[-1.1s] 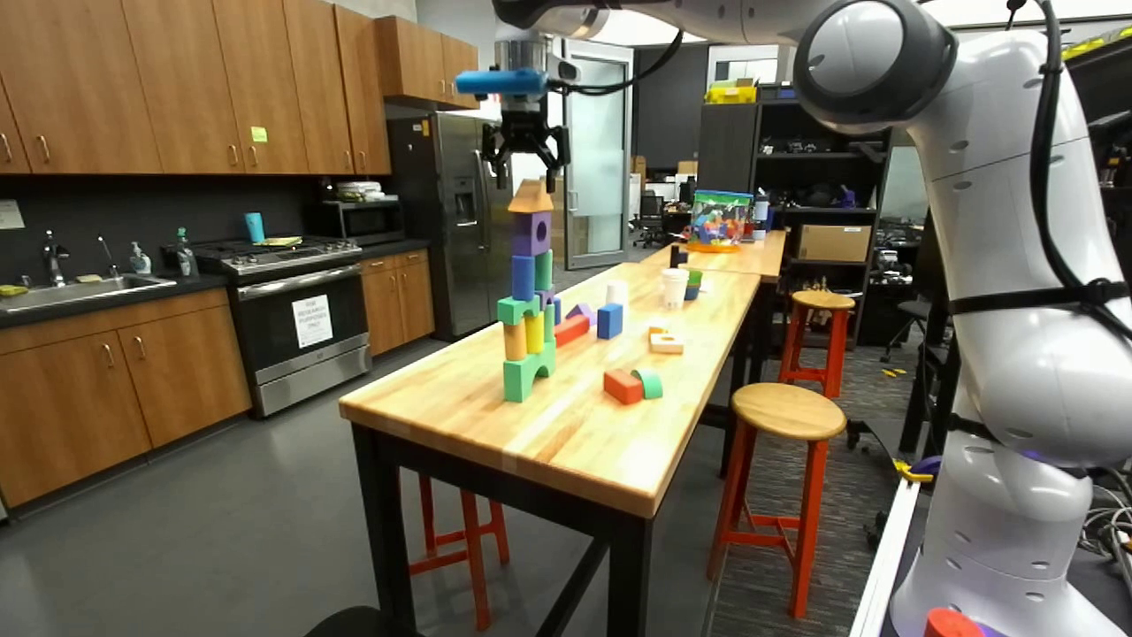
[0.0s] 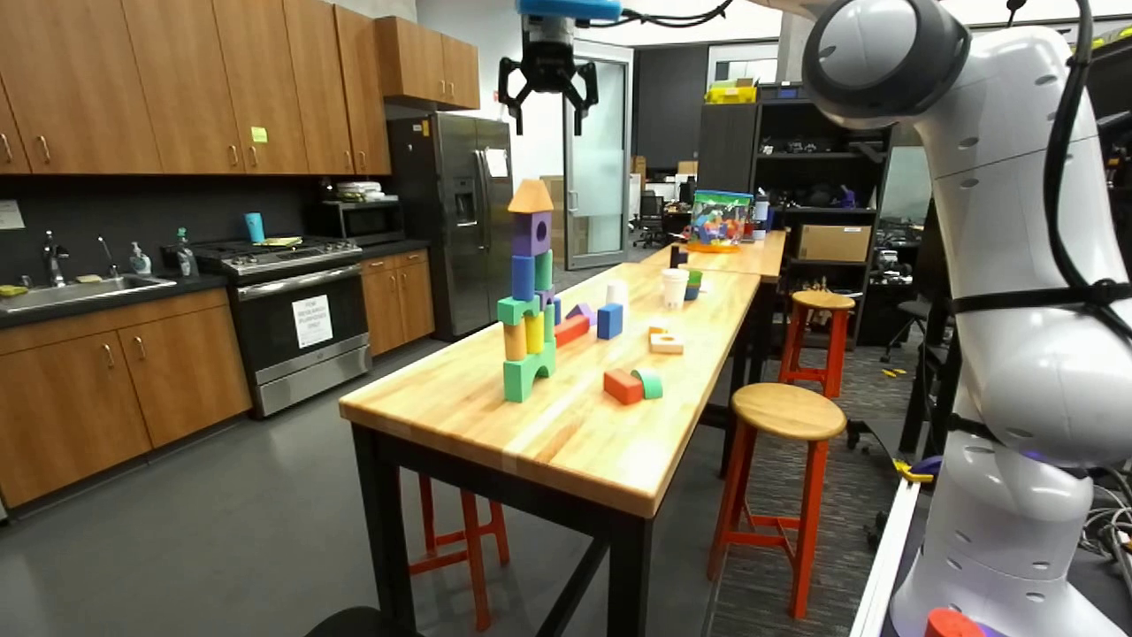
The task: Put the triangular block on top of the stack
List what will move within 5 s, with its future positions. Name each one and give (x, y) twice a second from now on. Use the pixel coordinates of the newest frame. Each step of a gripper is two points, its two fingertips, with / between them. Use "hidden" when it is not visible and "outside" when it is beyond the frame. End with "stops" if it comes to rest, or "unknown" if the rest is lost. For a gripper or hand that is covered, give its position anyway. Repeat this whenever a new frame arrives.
gripper: (576, 137)/(523, 136) (575, 138)/(523, 138) (566, 142)/(522, 146) (567, 138)/(539, 142) (622, 113)/(595, 124) (619, 121)/(593, 132) (639, 151)/(617, 164) (708, 174)/(701, 189) (734, 245)/(712, 261) (727, 277)/(706, 295) (715, 279)/(687, 293)

